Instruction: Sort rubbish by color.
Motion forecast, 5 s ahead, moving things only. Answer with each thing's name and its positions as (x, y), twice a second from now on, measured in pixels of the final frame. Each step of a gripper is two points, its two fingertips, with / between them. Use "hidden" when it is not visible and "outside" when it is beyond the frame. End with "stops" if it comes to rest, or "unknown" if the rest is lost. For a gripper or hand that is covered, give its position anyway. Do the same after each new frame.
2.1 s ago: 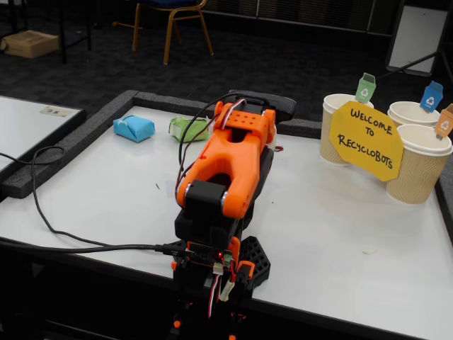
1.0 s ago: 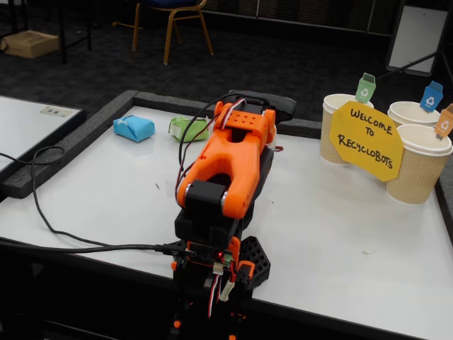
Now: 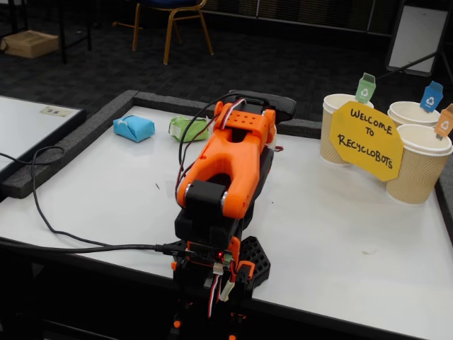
gripper: (255, 187)/(255, 187) (255, 187)/(255, 187) (255, 187)/(255, 187) (255, 187)/(255, 187) (255, 187)/(255, 187) (255, 187)/(255, 187) (253, 178)/(253, 178) (247, 148)/(247, 148) (234, 128)/(234, 124) (237, 130)/(237, 121) (240, 131)/(238, 121)

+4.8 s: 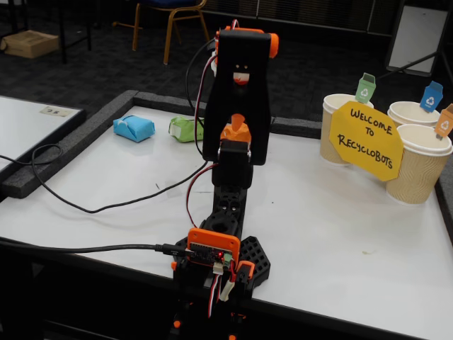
orange paper wad: (237, 134) (237, 134) (237, 134) (237, 134) (237, 134) (238, 133) (241, 130) (252, 116) (263, 102) (280, 91) (326, 91)
gripper: (238, 130)/(237, 121) (248, 131)/(244, 120) (240, 137)/(233, 127) (242, 132)/(234, 123) (244, 140)/(235, 131) (248, 142)/(242, 135) (251, 139)/(249, 137) (251, 127)/(249, 125) (253, 97)/(251, 94) (278, 107)/(278, 104) (324, 105)/(324, 101)

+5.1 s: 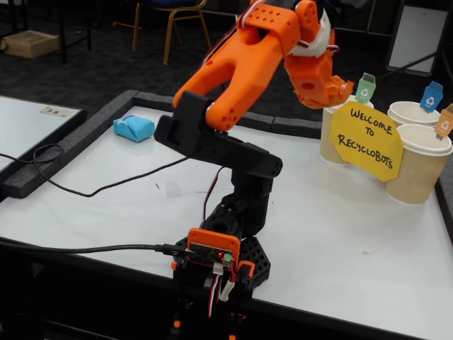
orange paper wad: (335, 91) (335, 79) (352, 70) (385, 82) (419, 94) (439, 101) hidden hidden hidden hidden hidden
gripper: (328, 102)/(328, 99) (329, 91)/(330, 87) (346, 84)/(347, 80) (394, 85)/(395, 81) (428, 106)/(429, 102) (432, 109)/(433, 106) (432, 110)/(436, 101) (433, 109)/(438, 96) (416, 123)/(420, 113) (339, 72)/(339, 69) (259, 73)/(259, 73)

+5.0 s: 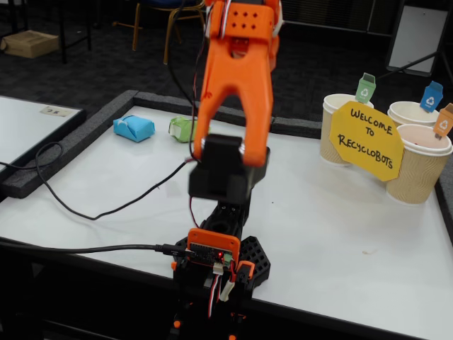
gripper: (259, 73)/(259, 73) (223, 75)/(223, 75) (206, 93)/(206, 93) (190, 115)/(190, 115) (180, 103)/(176, 99) (175, 116)/(166, 106) (198, 107)/(195, 95) (185, 118)/(181, 107) (190, 124)/(188, 115) (195, 138)/(192, 129) (197, 135)/(196, 133)

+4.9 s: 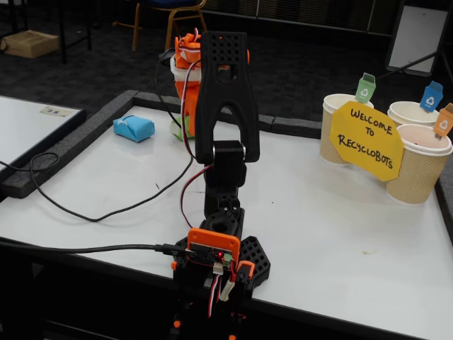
green paper wad: (190, 127) (203, 120) (228, 97) (249, 80) (261, 76) (276, 76) (303, 81) (327, 85) (332, 93) (332, 89) (337, 76)
gripper: (196, 135)/(195, 133) (205, 127)/(204, 125) (231, 86)/(231, 84) (250, 66)/(250, 63) (251, 78)/(251, 75) (264, 81)/(265, 77) (288, 91)/(289, 87) (317, 94)/(317, 91) (324, 105)/(324, 101) (316, 102)/(316, 98) (321, 90)/(322, 87)

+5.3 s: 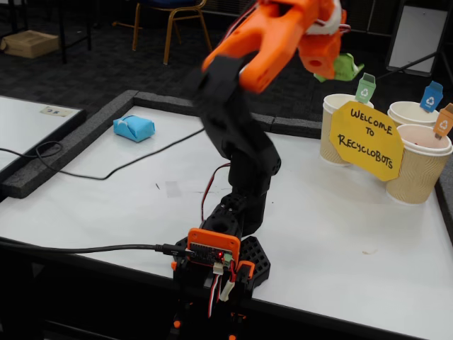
gripper: (334, 77)/(335, 74) (346, 88)/(347, 85) (354, 84)/(355, 81) (358, 86)/(361, 78) (332, 71)/(332, 71) (277, 53)/(277, 53) (254, 72)/(254, 72) (242, 122)/(242, 121) (201, 121)/(201, 121) (186, 135)/(186, 135) (178, 118)/(178, 118)

